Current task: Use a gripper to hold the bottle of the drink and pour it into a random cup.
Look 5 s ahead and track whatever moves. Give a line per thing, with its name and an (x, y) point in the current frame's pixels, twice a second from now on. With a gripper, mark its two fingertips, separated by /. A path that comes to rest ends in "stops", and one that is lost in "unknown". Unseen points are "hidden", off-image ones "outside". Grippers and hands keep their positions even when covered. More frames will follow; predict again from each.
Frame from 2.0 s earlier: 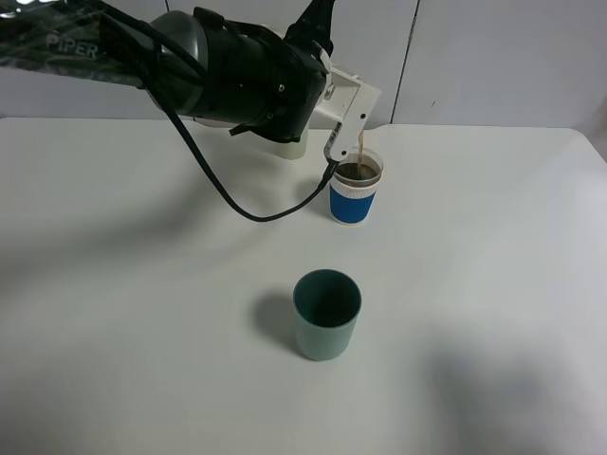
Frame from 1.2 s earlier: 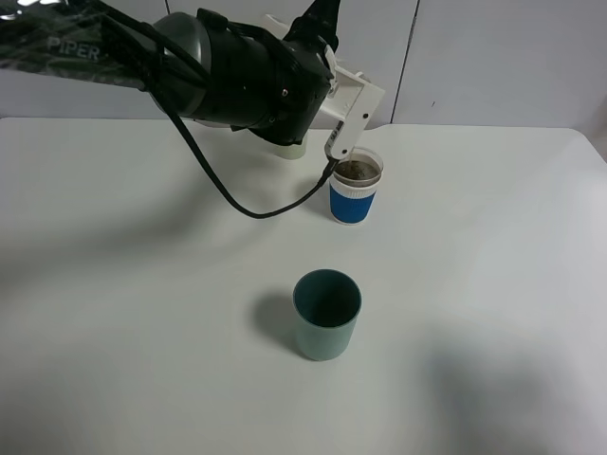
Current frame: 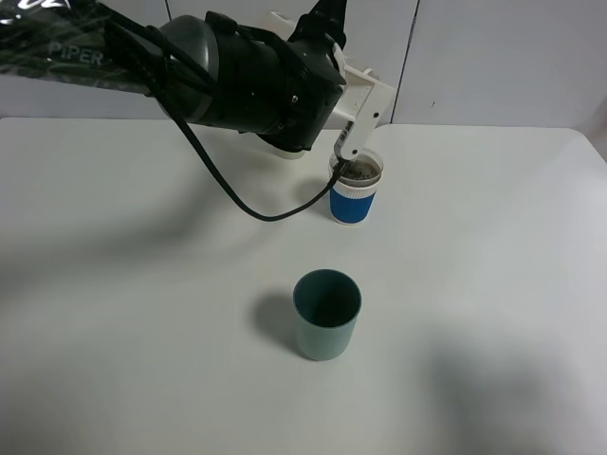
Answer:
clear plastic bottle with pink label: (314, 53) (314, 52) (314, 51) (316, 52) hidden hidden hidden hidden (285, 88) (240, 89) (198, 110)
black robot gripper: (336, 16)/(302, 79) (336, 16)/(302, 79) (339, 16)/(302, 78) (343, 19)/(302, 78) (339, 67)/(293, 87) (335, 115)/(283, 96) (327, 126)/(275, 97) (316, 114)/(269, 94) (305, 103)/(262, 91) (265, 103)/(219, 98) (225, 123)/(180, 120)

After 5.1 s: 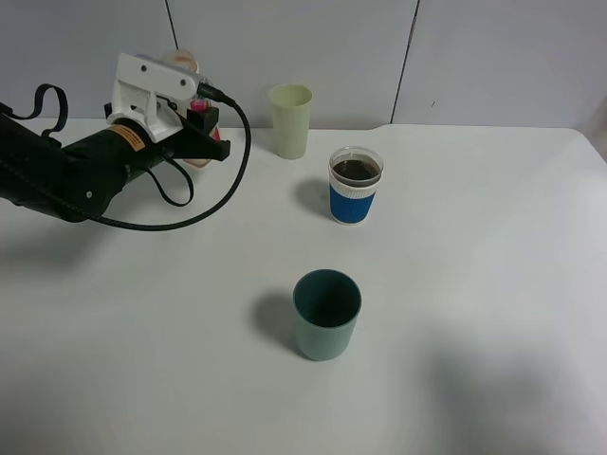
clear plastic bottle with pink label: (191, 113) (187, 135) (192, 147) (200, 153) (210, 156) stops
black robot gripper: (218, 126)/(174, 123) (215, 147)/(169, 145) (219, 157)/(174, 156) (226, 161)/(181, 160) (233, 165)/(191, 164) (236, 164)/(189, 163) (242, 160)/(178, 158) (243, 140)/(169, 136) (231, 100)/(152, 94) (182, 33)/(78, 24) outside

